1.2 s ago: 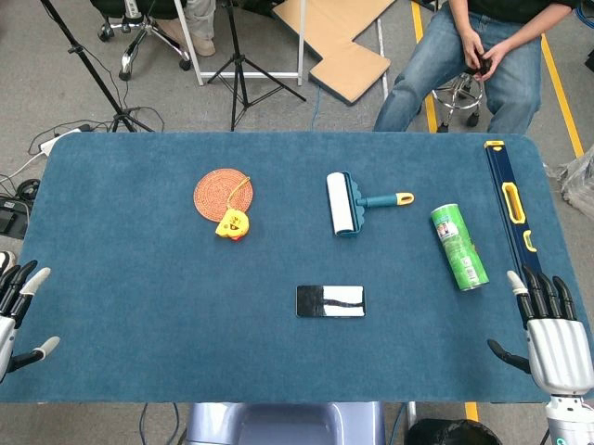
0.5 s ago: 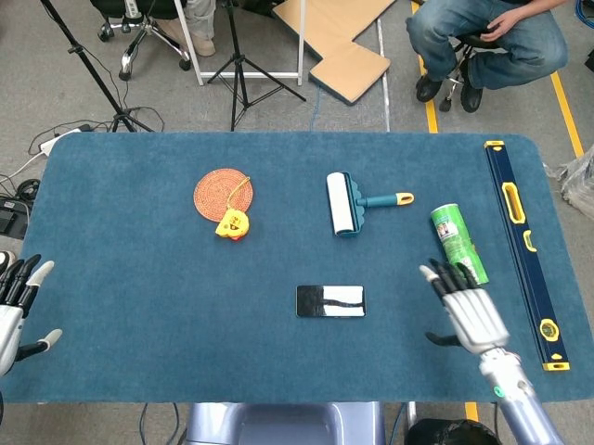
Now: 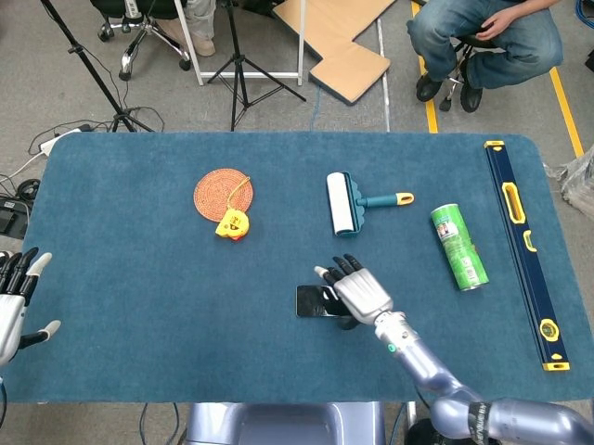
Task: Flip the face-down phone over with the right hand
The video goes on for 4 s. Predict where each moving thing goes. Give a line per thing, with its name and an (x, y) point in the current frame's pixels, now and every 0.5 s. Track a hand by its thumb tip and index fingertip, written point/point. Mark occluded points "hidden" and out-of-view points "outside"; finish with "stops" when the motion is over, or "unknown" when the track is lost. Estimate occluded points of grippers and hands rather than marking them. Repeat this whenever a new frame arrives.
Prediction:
smartphone with light blue case: (330, 301) (330, 301) (330, 301) (325, 300) (317, 287) (326, 271) (345, 275) (354, 283) (361, 278)
left robot hand: (58, 323)/(50, 255) (61, 324)/(54, 256) (63, 324)/(57, 256) (62, 323)/(54, 255) (63, 324)/(55, 255) (65, 327)/(59, 259) (67, 332)/(62, 264) (69, 335)/(64, 266) (71, 336)/(66, 267)
right robot hand: (340, 324)/(316, 268) (322, 321)/(300, 274) (324, 320)/(303, 282) (314, 318)/(300, 281) (305, 303)/(302, 266) (317, 276)/(322, 248) (343, 270)/(348, 250) (361, 274)/(369, 251) (389, 260)/(405, 222)

